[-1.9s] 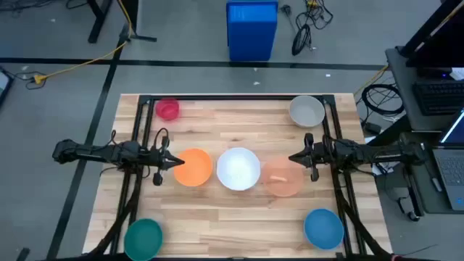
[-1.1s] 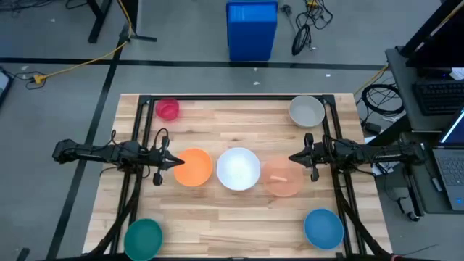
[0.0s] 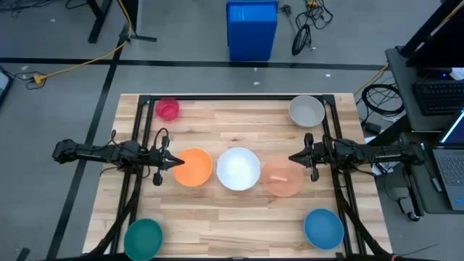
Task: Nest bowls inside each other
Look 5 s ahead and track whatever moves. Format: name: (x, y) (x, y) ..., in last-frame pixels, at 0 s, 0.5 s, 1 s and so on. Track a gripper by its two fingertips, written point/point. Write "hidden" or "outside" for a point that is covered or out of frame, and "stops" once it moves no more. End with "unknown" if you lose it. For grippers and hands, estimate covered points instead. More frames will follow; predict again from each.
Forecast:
robot's left gripper: (185, 164)/(185, 164) (185, 164)/(185, 164) (185, 164)/(185, 164) (185, 164)/(185, 164) (185, 164)/(185, 164) (185, 164)/(185, 164) (185, 162)/(185, 162) (185, 162)/(185, 162) (185, 162)/(185, 162) (183, 158)/(183, 158) (172, 139)/(172, 139)
robot's right gripper: (289, 158)/(289, 158) (289, 158)/(289, 158) (289, 158)/(289, 158) (289, 158)/(289, 158) (289, 158)/(289, 158) (289, 158)/(289, 158) (289, 158)/(289, 158) (292, 154)/(292, 154) (306, 133)/(306, 133) (303, 128)/(303, 128) (290, 130)/(290, 130)

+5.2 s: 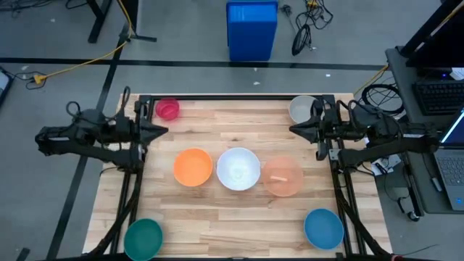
peach pink bowl: (282, 176) (282, 176) (282, 176) (282, 176) (282, 176) (282, 176) (284, 178) (280, 178) (262, 170) (245, 168) (239, 169)
robot's left gripper: (170, 131)/(170, 131) (170, 121)/(170, 121) (189, 140)/(189, 140) (203, 141)/(203, 141) (205, 143)/(205, 143) (205, 144)/(205, 144) (204, 146)/(204, 146) (204, 146)/(204, 146) (205, 146)/(205, 146) (196, 161)/(196, 161) (195, 164)/(195, 164)
robot's right gripper: (288, 130)/(288, 130) (284, 146)/(284, 146) (283, 177)/(282, 172) (291, 171)/(295, 163) (287, 167)/(291, 156) (285, 162)/(287, 155) (285, 160)/(285, 160) (293, 163)/(293, 163) (270, 150)/(270, 150) (251, 149)/(251, 149) (244, 151)/(244, 151)

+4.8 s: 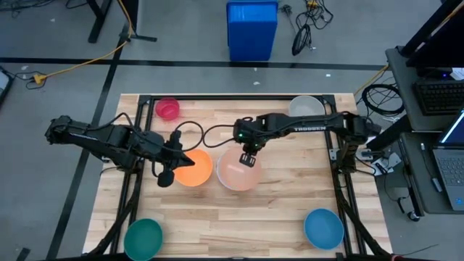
robot's left gripper: (195, 164)/(195, 164) (195, 164)/(195, 164) (195, 165)/(195, 165) (194, 166)/(194, 166) (193, 167)/(193, 167) (193, 167)/(193, 167) (196, 169)/(196, 169) (201, 178)/(201, 178) (200, 189)/(200, 190) (199, 177)/(201, 188) (201, 181)/(202, 187)
robot's right gripper: (246, 151)/(246, 151) (244, 153)/(244, 152) (245, 155)/(246, 152) (240, 153)/(241, 149) (241, 150)/(242, 146) (241, 150)/(241, 149) (239, 150)/(240, 147) (251, 164)/(252, 159) (252, 166)/(253, 161) (255, 165)/(256, 160) (272, 142)/(274, 137)

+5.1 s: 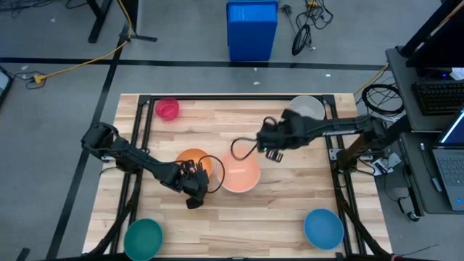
orange bowl: (194, 167) (196, 165) (193, 156) (204, 150) (218, 155) (232, 161) (234, 164) (236, 166) (238, 169) stops
gray bowl: (307, 111) (307, 111) (307, 111) (307, 111) (307, 111) (307, 111) (302, 114) (298, 116) (294, 119) (291, 121) (288, 127)
robot's left gripper: (201, 183)/(201, 185) (201, 183)/(201, 183) (198, 175)/(198, 175) (208, 171)/(208, 171) (219, 177)/(219, 177) (229, 182)/(229, 182) (233, 186)/(233, 186) (234, 184)/(234, 184) (234, 190)/(234, 190) (235, 189)/(235, 190) (238, 176)/(236, 188)
robot's right gripper: (276, 136)/(278, 132) (289, 113)/(292, 109) (297, 117)/(301, 113) (295, 124)/(302, 117) (294, 124)/(300, 117) (294, 121)/(296, 119) (294, 122)/(294, 122) (290, 121)/(290, 121) (287, 123)/(287, 123) (285, 127)/(285, 127) (284, 129)/(284, 129)

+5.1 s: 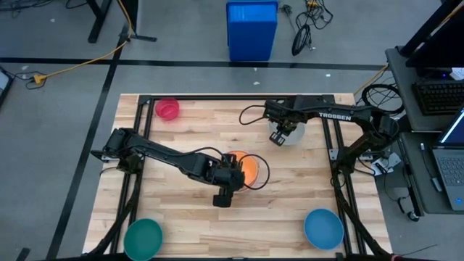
gray bowl: (287, 128) (287, 129) (288, 129) (284, 129) (260, 141) (241, 158) (236, 162) (236, 165) stops
robot's left gripper: (238, 176)/(236, 189) (226, 174)/(225, 187) (218, 173)/(217, 187) (193, 172)/(196, 185) (182, 189)/(186, 199) (168, 205)/(173, 215) (163, 213)/(169, 222) (170, 228)/(175, 237) (170, 243)/(176, 251) (157, 250)/(165, 257) (158, 243)/(164, 247)
robot's right gripper: (284, 130)/(284, 130) (284, 144)/(286, 141) (283, 146)/(286, 141) (278, 142)/(278, 142) (254, 161)/(254, 161) (246, 181)/(246, 181) (243, 182)/(243, 182) (244, 181)/(243, 176) (251, 192)/(249, 185) (260, 208)/(258, 200) (279, 213)/(277, 205)

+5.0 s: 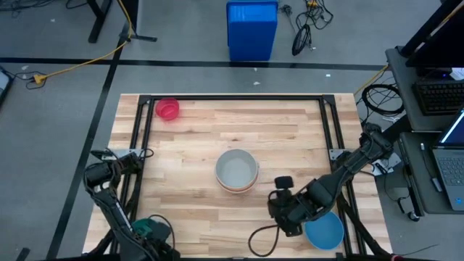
green bowl: (148, 239) (157, 225) (166, 211) (181, 193) (207, 175) (232, 165) (237, 167) stops
blue bowl: (323, 228) (323, 228) (323, 228) (323, 228) (320, 223) (314, 214) (312, 212) (312, 212) (309, 205) (299, 186) (291, 172)
robot's left gripper: (158, 243)/(164, 247) (172, 237)/(172, 237) (177, 224)/(177, 224) (194, 210)/(194, 210) (217, 192)/(217, 192) (236, 185)/(236, 185) (240, 189)/(240, 189) (241, 179)/(241, 186) (239, 172)/(239, 186) (221, 178)/(224, 190) (196, 201)/(202, 210)
robot's right gripper: (279, 213)/(277, 205) (298, 226)/(300, 218) (308, 235)/(312, 227) (307, 237)/(312, 228) (308, 237)/(308, 236) (306, 231)/(306, 231) (304, 230)/(304, 230) (305, 231)/(305, 231) (303, 227)/(303, 227) (293, 204)/(293, 204) (271, 191)/(271, 191)

